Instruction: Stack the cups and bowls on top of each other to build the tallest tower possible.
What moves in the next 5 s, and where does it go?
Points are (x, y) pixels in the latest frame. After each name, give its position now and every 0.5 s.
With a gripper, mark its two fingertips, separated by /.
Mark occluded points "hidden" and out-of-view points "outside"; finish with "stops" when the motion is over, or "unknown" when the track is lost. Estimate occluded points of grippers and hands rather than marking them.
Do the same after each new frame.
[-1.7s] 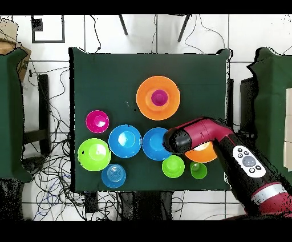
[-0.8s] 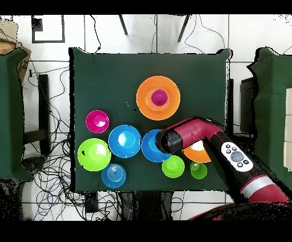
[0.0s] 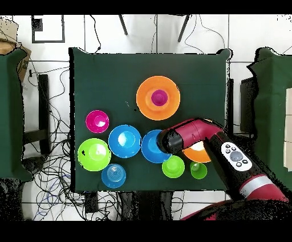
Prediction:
blue bowl: (158, 146) (157, 146) (157, 147) (157, 148) (159, 150) (159, 151) (159, 148) (156, 140) (153, 139) (145, 132) (140, 122)
robot gripper: (161, 144)/(172, 142) (160, 144)/(171, 142) (161, 144)/(170, 142) (164, 146)/(168, 144) (165, 149)/(169, 147) (165, 150)/(169, 148) (165, 147)/(168, 146) (163, 141)/(167, 140) (161, 141)/(165, 139) (155, 133)/(159, 132) (154, 122)/(158, 122)

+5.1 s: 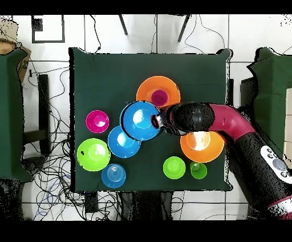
blue bowl: (140, 121) (141, 117) (141, 113) (146, 106) (149, 103) (152, 100) (154, 100) (156, 100) (158, 98) (161, 97) (164, 95)
robot gripper: (154, 121)/(157, 121) (155, 118)/(158, 117) (156, 113)/(159, 112) (160, 106)/(163, 106) (164, 103)/(168, 103) (167, 100)/(170, 100) (168, 100)/(171, 100) (169, 100)/(173, 100) (171, 99)/(175, 98) (174, 97)/(178, 96) (176, 95)/(180, 95)

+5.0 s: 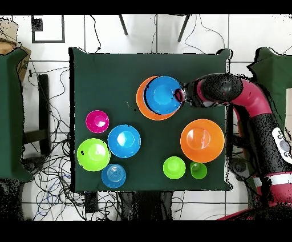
blue bowl: (164, 95) (163, 96) (163, 96) (162, 98) (162, 100) stops
robot gripper: (176, 95)/(180, 95) (175, 96)/(179, 95) (175, 96)/(179, 96) (174, 97)/(178, 97) (173, 99)/(177, 98) stops

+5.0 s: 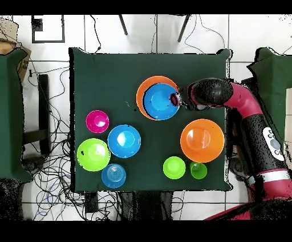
robot gripper: (172, 100)/(175, 99) (167, 100)/(178, 99) (167, 100)/(178, 99) (167, 100)/(178, 99) (167, 100)/(178, 99) (168, 99)/(180, 98) (172, 98)/(184, 97) (176, 97)/(187, 96) (176, 108)/(188, 106) (173, 127)/(185, 124) (172, 142)/(184, 139)

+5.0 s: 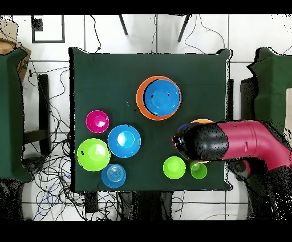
robot gripper: (172, 142)/(184, 139) (181, 154)/(193, 150) (183, 161)/(194, 157) (186, 169)/(197, 163) (191, 178)/(201, 171) (192, 187)/(202, 180) (189, 193)/(199, 186) (183, 195)/(193, 189) (177, 196)/(188, 190) stops

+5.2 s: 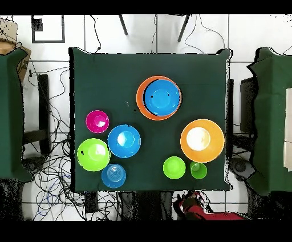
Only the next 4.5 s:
green cup: (198, 170) (198, 170) (198, 170) (198, 170) (198, 170) (198, 170) (201, 169) (208, 166) (215, 163) (215, 163)
robot gripper: (177, 196)/(188, 191) (182, 192)/(194, 189) (187, 192)/(200, 189) (188, 191)/(200, 186) (186, 190)/(198, 183) (184, 188)/(196, 181) (187, 185)/(199, 179) (193, 179)/(205, 174) (195, 176)/(207, 171) (194, 175)/(206, 169)

